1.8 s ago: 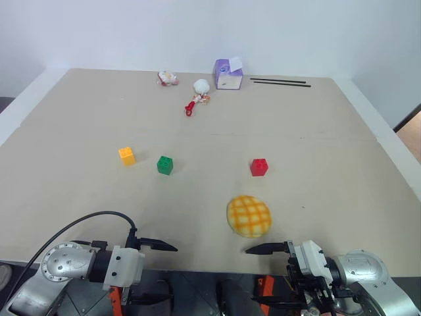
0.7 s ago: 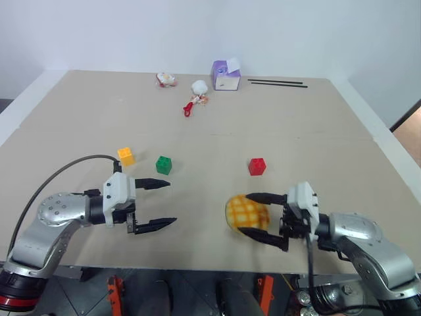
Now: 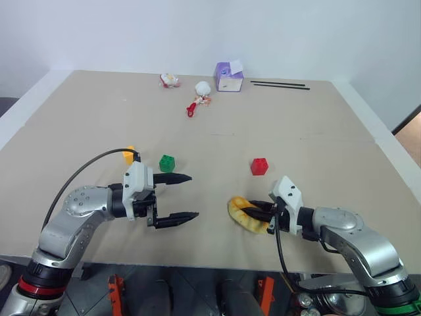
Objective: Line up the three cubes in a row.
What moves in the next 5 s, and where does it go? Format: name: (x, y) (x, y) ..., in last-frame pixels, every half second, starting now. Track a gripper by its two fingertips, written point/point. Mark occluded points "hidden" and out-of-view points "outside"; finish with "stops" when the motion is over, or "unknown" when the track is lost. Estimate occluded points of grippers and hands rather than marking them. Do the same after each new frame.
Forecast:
round waffle-patterned bread: (250, 215) (301, 202) (353, 190) (367, 188) stops
red cube: (259, 167) (259, 167) (259, 167) (259, 167) (259, 167) (259, 167) (257, 162) (246, 194) (242, 208) (243, 210) (245, 211)
left gripper: (192, 178)/(199, 213) (215, 166)/(225, 200) (237, 154)/(251, 186) (221, 148)/(235, 176) (203, 145)/(219, 171) (203, 145)/(218, 172) (199, 151)/(213, 179) (193, 168)/(201, 200) (193, 181)/(197, 216) (192, 182)/(197, 217) (190, 176)/(197, 210)
right gripper: (248, 201)/(241, 209) (303, 189)/(294, 193) (358, 176)/(346, 177) (325, 162)/(303, 160) (273, 155)/(255, 155) (267, 157)/(250, 160) (260, 153)/(245, 159) (238, 187)/(236, 201) (232, 202)/(233, 217) (231, 199)/(234, 220) (230, 193)/(234, 222)

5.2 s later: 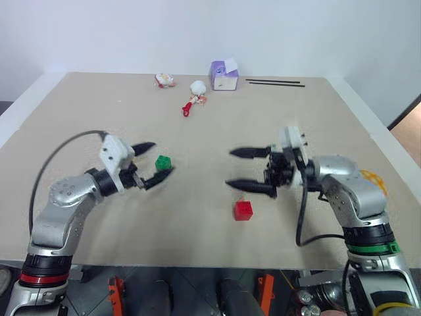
green cube: (164, 165) (164, 165) (164, 165) (176, 167) (186, 184) (196, 200) (205, 213) stops
left gripper: (156, 144)/(174, 168) (149, 163)/(178, 169) (157, 160)/(184, 165) (171, 161)/(186, 167) (186, 176)/(196, 188) (200, 191)/(205, 208) (212, 200)/(214, 228) (162, 156)/(185, 169) (123, 137)/(157, 139) (118, 148)/(147, 147) (120, 153)/(137, 151)
right gripper: (229, 152)/(225, 182) (222, 140)/(212, 167) (219, 142)/(209, 169) (223, 151)/(216, 180) (231, 162)/(226, 192) (239, 172)/(235, 204) (245, 180)/(243, 213) (236, 156)/(230, 188) (225, 140)/(216, 170) (219, 136)/(210, 167) (218, 136)/(210, 166)

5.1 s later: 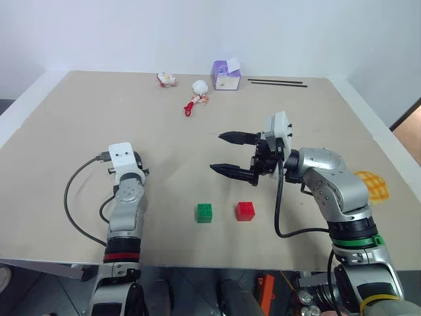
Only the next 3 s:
yellow cube: hidden hidden (179, 211) (172, 213) (161, 218) stops
left gripper: (120, 154)/(136, 152) (151, 177)/(160, 186) (181, 201)/(184, 219) (174, 204)/(176, 222) (163, 208)/(165, 226) (165, 205)/(166, 226) (169, 201)/(166, 232)
right gripper: (218, 136)/(210, 166) (225, 155)/(222, 188) (232, 175)/(234, 211) (233, 178)/(233, 215) stops

